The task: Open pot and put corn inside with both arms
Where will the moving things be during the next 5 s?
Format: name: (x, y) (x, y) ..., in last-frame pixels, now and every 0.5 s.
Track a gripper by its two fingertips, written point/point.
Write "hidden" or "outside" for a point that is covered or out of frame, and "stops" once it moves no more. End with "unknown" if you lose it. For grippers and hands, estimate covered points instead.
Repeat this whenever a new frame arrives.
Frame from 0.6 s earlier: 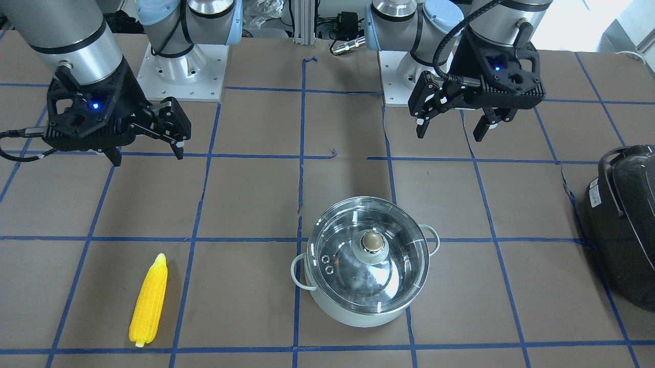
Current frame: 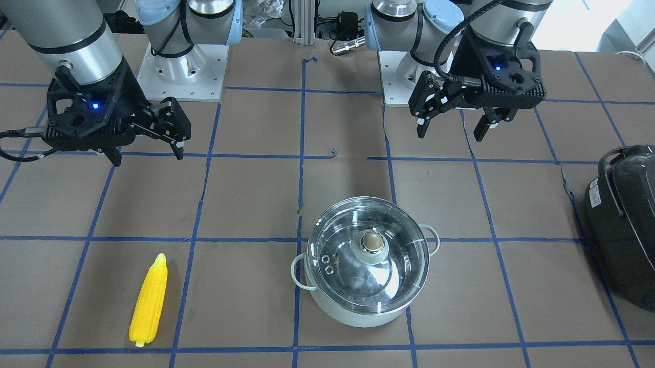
robot's left gripper: (473, 139)/(421, 136) (473, 139)/(421, 136) (473, 139)/(421, 136) (472, 139)/(420, 136) (469, 141)/(417, 138) (466, 141)/(415, 140) (467, 159)/(417, 162) (433, 213)/(383, 216) (412, 244)/(364, 247) (404, 250)/(359, 251) (390, 250)/(356, 251)
robot's right gripper: (180, 156)/(123, 162) (181, 155)/(123, 161) (181, 155)/(124, 162) (180, 155)/(122, 162) (181, 154)/(123, 161) (180, 155)/(122, 161) (180, 155)/(122, 161) (175, 163)/(119, 168) (165, 204)/(112, 207) (173, 275)/(127, 277) (174, 306)/(131, 308)

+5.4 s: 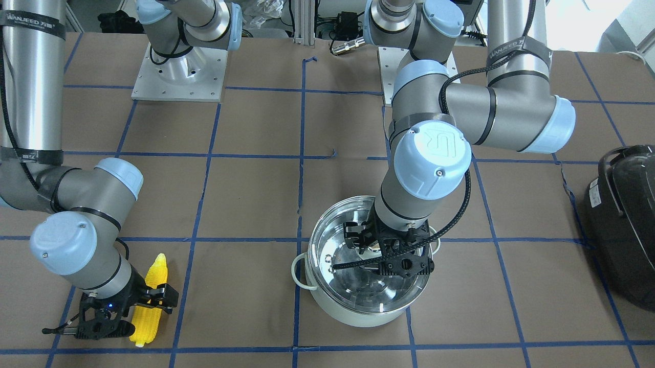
yellow corn cob: (149, 300) (154, 298) (191, 284) (240, 273) (308, 266) (369, 259) (363, 263) stops
glass pot lid: (368, 254) (399, 256) (485, 254) (530, 252) (513, 252) (497, 251) stops
robot's left gripper: (386, 249)/(360, 249) (417, 249)/(390, 249) (528, 253)/(502, 251) (546, 246)/(525, 246) (517, 243)/(499, 243) (516, 246)/(494, 247) (536, 237)/(499, 238) (563, 197)/(521, 197) (571, 147)/(526, 150) (505, 129)/(454, 131) (481, 127)/(428, 126)
robot's right gripper: (170, 309)/(129, 312) (160, 311)/(139, 312) (177, 302)/(161, 302) (266, 274)/(247, 274) (350, 253)/(332, 253) (377, 256)/(360, 256) (379, 257)/(356, 257) (389, 250)/(343, 250) (335, 230)/(284, 229) (196, 173)/(134, 175) (168, 110)/(103, 114)

